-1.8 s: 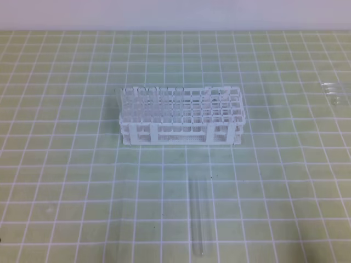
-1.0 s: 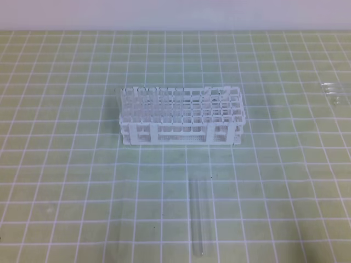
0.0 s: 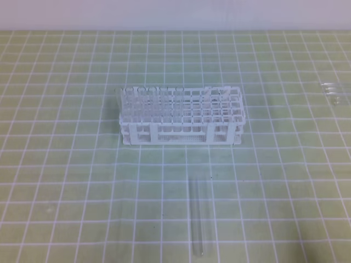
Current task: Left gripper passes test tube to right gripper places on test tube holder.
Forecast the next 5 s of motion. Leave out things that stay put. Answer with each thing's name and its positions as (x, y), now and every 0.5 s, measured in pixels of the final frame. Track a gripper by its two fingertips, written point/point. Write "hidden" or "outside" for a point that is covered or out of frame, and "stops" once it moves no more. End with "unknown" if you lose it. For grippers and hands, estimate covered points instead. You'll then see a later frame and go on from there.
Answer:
left gripper: outside outside outside outside outside (18, 174)/(21, 184) (72, 168)/(86, 179) (137, 181)/(159, 192) (184, 211)/(208, 220) (182, 211)/(209, 219) (179, 211)/(209, 217)

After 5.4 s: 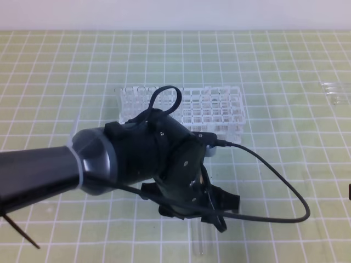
clear glass test tube: (196, 217) (196, 217) (196, 217) (196, 217) (197, 217) (196, 218) (196, 219) (200, 204) (206, 173) (187, 133) (148, 131)
left gripper: (173, 210)/(206, 216) (177, 216)/(210, 222) (185, 223)/(213, 228) (187, 226)/(208, 230) (190, 225)/(205, 228) (189, 225)/(201, 229) (186, 225)/(197, 231) (191, 209)/(201, 215) (197, 172)/(207, 179) (181, 130)/(192, 136) (145, 135)/(156, 141)

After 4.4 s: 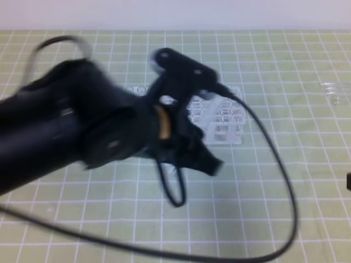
clear glass test tube: (195, 133) (156, 131) (117, 129) (112, 116) (113, 116) (115, 112) (116, 111) (116, 104) (119, 105) stops
left gripper: (188, 129)/(199, 135) (152, 134)/(163, 140) (116, 139)/(128, 145) (108, 122)/(121, 127) (109, 122)/(122, 127) (111, 118)/(124, 123) (112, 116)/(124, 122) (114, 108)/(126, 114) stops
right gripper: outside outside (248, 99)/(254, 92) (229, 49)/(236, 44) (202, 102)/(208, 97) (174, 84)/(190, 72) (120, 82)/(153, 59) (102, 78)/(136, 58) (100, 78)/(133, 58) (93, 77)/(126, 58) (92, 75)/(124, 56)

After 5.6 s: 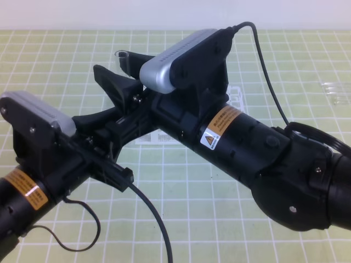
clear glass test tube: (122, 106) (124, 105) (125, 105) (123, 110) (141, 98) (152, 94) (152, 97) (151, 98) (151, 98) (158, 94) (188, 75)
left gripper: (119, 109)/(131, 115) (122, 107)/(133, 113) (121, 106)/(134, 114) (114, 102)/(137, 117) (104, 106)/(125, 117) (40, 126)/(53, 136) outside (19, 205)/(32, 214) (27, 216)/(38, 224) (35, 227)/(45, 235) (36, 228)/(45, 236)
right gripper: (96, 71)/(122, 57) (106, 63)/(122, 56) (107, 63)/(123, 57) (104, 68)/(120, 62) (123, 58)/(138, 52) (134, 56)/(149, 50) (132, 60)/(147, 54) (131, 61)/(146, 55) (131, 62)/(146, 55) (138, 58)/(153, 52) (170, 38)/(185, 33)

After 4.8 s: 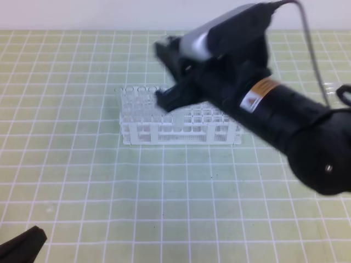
clear glass test tube: (176, 83) (205, 62) (188, 72) (190, 76) (191, 80) (192, 83) (191, 90) (189, 93) (189, 82) (188, 88) (188, 90)
right gripper: (157, 47)/(172, 41) (190, 24)/(206, 20) (178, 36)/(192, 33) (182, 38)/(196, 36) (184, 43)/(198, 41) (185, 48)/(198, 46) (184, 55)/(198, 53) (182, 58)/(195, 56) (180, 47)/(194, 44) (179, 55)/(192, 52) (179, 57)/(193, 54)

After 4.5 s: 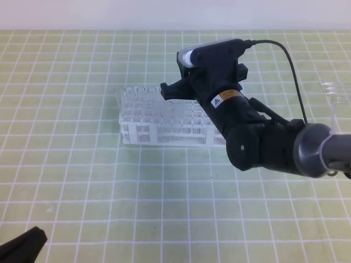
clear glass test tube: (188, 88) (188, 90) (189, 92) (190, 95) (192, 97) (192, 98) (191, 98) (191, 103) (191, 106) stops
right gripper: (179, 55)/(192, 52) (179, 57)/(193, 54) (180, 59)/(194, 56) (182, 62)/(195, 59) (184, 66)/(197, 63) (185, 67)/(197, 65) (183, 68)/(196, 65) (182, 65)/(198, 61) (182, 46)/(202, 41) (204, 35)/(217, 29) (262, 84)/(270, 78)

